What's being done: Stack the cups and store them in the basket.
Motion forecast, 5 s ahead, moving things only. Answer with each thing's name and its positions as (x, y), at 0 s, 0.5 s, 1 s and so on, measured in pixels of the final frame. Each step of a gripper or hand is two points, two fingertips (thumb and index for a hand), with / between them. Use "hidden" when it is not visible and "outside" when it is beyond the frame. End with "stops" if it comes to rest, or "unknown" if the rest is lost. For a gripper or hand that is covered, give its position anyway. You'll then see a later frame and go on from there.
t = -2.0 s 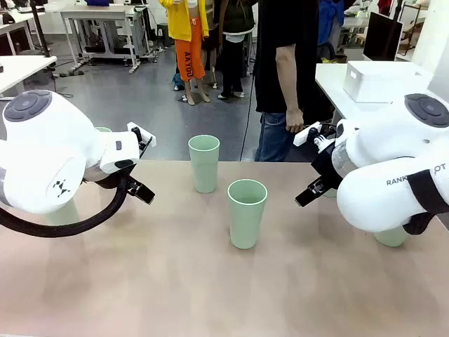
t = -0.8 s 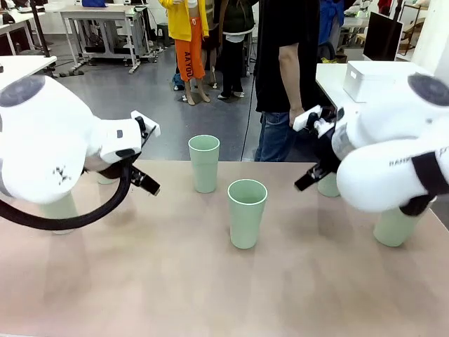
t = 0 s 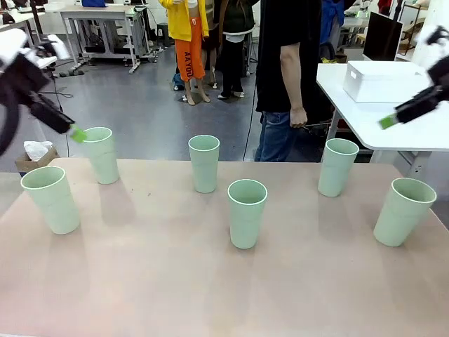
hand on the left: outside outside outside outside outside outside outside outside (273, 124)/(269, 127) (239, 137)/(234, 140) (203, 147)/(198, 149)
hand on the right: (292, 125)/(297, 126) (293, 125)/(297, 126) (293, 125)/(297, 127) (293, 125)/(297, 127) (293, 126)/(297, 127) (293, 126)/(297, 128) (293, 126)/(297, 128) (292, 125)/(297, 126) outside outside (268, 130)/(270, 133)
robot's left gripper: (87, 139)/(76, 126) (23, 145)/(27, 131) (10, 162)/(16, 146) outside/(3, 150) outside/(2, 143) outside stops
robot's right gripper: (392, 113)/(376, 125) (441, 120)/(435, 129) outside outside outside stops

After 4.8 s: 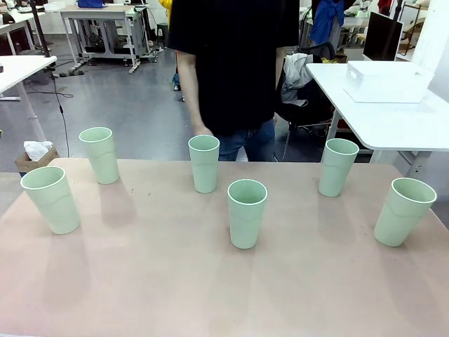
hand on the left: (211, 146)/(206, 149) (190, 148)/(185, 150) (189, 150)/(184, 152) (188, 153)/(183, 154) (186, 152)/(181, 153) (190, 150)/(185, 151) (192, 150)/(188, 153) stops
hand on the right: (271, 124)/(273, 127) (264, 140)/(265, 143) outside outside (267, 141)/(269, 145) (268, 147)/(271, 150) stops
robot's left gripper: outside outside outside outside outside outside outside/(5, 133) (0, 137)/(14, 124) outside/(5, 138) outside/(10, 152) outside/(10, 153)
robot's right gripper: outside outside outside outside outside outside outside outside (440, 135)/outside (422, 155)/(436, 166) (420, 157)/(436, 169)

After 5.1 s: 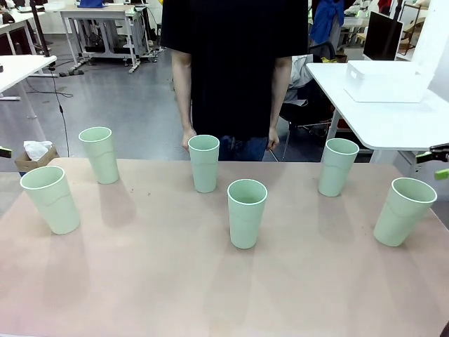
robot's left gripper: outside/(11, 155) outside/(17, 167) outside/(22, 174) outside/(23, 178) (5, 201)/(33, 183) (14, 207)/(41, 187) (25, 205)/(48, 185) (30, 202)/(53, 181) (33, 202)/(55, 181) (39, 203)/(61, 182) (41, 208)/(65, 187)
robot's right gripper: (418, 161)/(434, 174) (416, 188)/(440, 206) (414, 188)/(439, 208) (407, 187)/(430, 206) (401, 188)/(423, 208) (395, 193)/(418, 212) (392, 196)/(415, 215) (392, 201)/(416, 220) (395, 202)/(423, 221) (394, 203)/(422, 223) (390, 205)/(417, 225)

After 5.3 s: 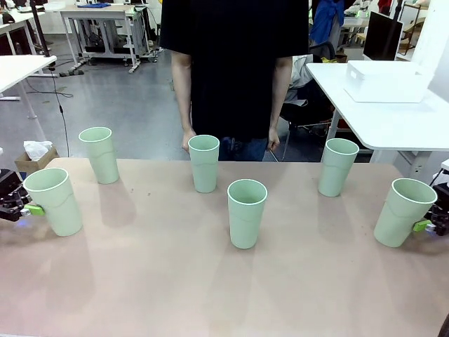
light green cup: (54, 201) (55, 202) (55, 203) (56, 204) (56, 205) (57, 205) (66, 187) (81, 168) (83, 159) (77, 156) (73, 156)
light green cup: (403, 212) (403, 211) (402, 211) (401, 211) (401, 211) (401, 211) (388, 196) (368, 178) (360, 166) (360, 162) (360, 162)
robot's left gripper: (43, 212)/(67, 190) (49, 216)/(73, 193) (53, 218)/(77, 195) (56, 219)/(78, 196) (66, 216)/(77, 204) (59, 219)/(79, 199) (66, 203)/(85, 183) (90, 185)/(105, 163) (96, 174)/(109, 152) (81, 170)/(94, 148) (84, 171)/(96, 149)
robot's right gripper: (386, 206)/(413, 226) (383, 205)/(409, 226) (383, 204)/(409, 225) (381, 203)/(406, 223) (382, 207)/(397, 219) (381, 203)/(404, 222) (374, 188)/(395, 209) (347, 168)/(360, 190) (344, 154)/(353, 175) (345, 151)/(354, 170) (344, 152)/(353, 171)

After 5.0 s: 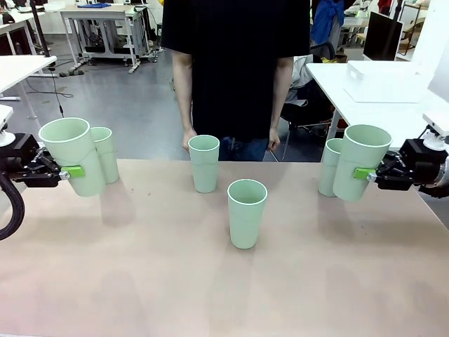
light green cup: (204, 163) (204, 163) (204, 163) (204, 163) (202, 155) (149, 76) (82, 36) (61, 74) (63, 118) (64, 134) (63, 135)
light green cup: (337, 167) (337, 167) (337, 167) (337, 167) (336, 157) (354, 94) (373, 75) (376, 104) (371, 129) (368, 141) (368, 142)
hand on the left: (194, 148)/(189, 151) (194, 148)/(189, 151) (195, 137)/(187, 142) (217, 130)/(191, 144) (217, 129)/(195, 138) (171, 58)/(137, 54) (110, 16)/(61, 3) (88, 52)/(33, 34) (89, 97)/(27, 83) (93, 92)/(36, 82) (109, 88)/(71, 77)
hand on the right: (269, 147)/(273, 150) (269, 147)/(273, 150) (292, 141)/(299, 144) (313, 139)/(340, 137) (322, 133)/(355, 129) (338, 70)/(380, 54) (352, 49)/(408, 27) (355, 78)/(417, 60) (351, 103)/(414, 91) (326, 105)/(379, 93) (257, 129)/(290, 132)

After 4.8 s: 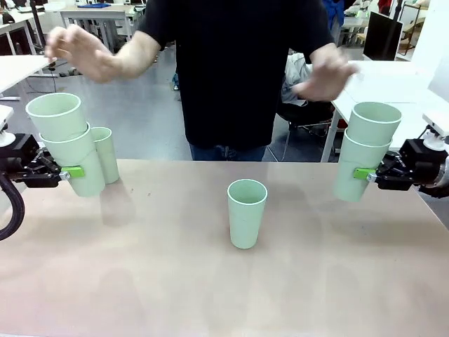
light green cup: (100, 155) (100, 155) (93, 134) (73, 81) (54, 28) (46, 24) (47, 56) (51, 84) (52, 98) (54, 114) (54, 114)
light green cup: (246, 213) (246, 213) (264, 187) (310, 121) (355, 56) (382, 45) (387, 64) (384, 85) (381, 103) (377, 119) (375, 121)
hand on the left: (99, 56)/(53, 40) (115, 117)/(82, 108) (111, 116)/(77, 108) (95, 68)/(56, 63) (79, 19)/(36, 18) (73, 6)/(23, 0) (73, 32)/(14, 13) (75, 62)/(10, 38) (76, 79)/(9, 59) (80, 98)/(15, 81) (177, 107)/(168, 114)
hand on the right: (295, 90)/(335, 70) (236, 161)/(264, 177) (248, 155)/(282, 169) (290, 93)/(335, 99) (332, 30)/(388, 28) (357, 20)/(421, 8) (362, 39)/(430, 22) (362, 60)/(429, 44) (358, 79)/(426, 66) (354, 96)/(420, 84) (309, 117)/(325, 119)

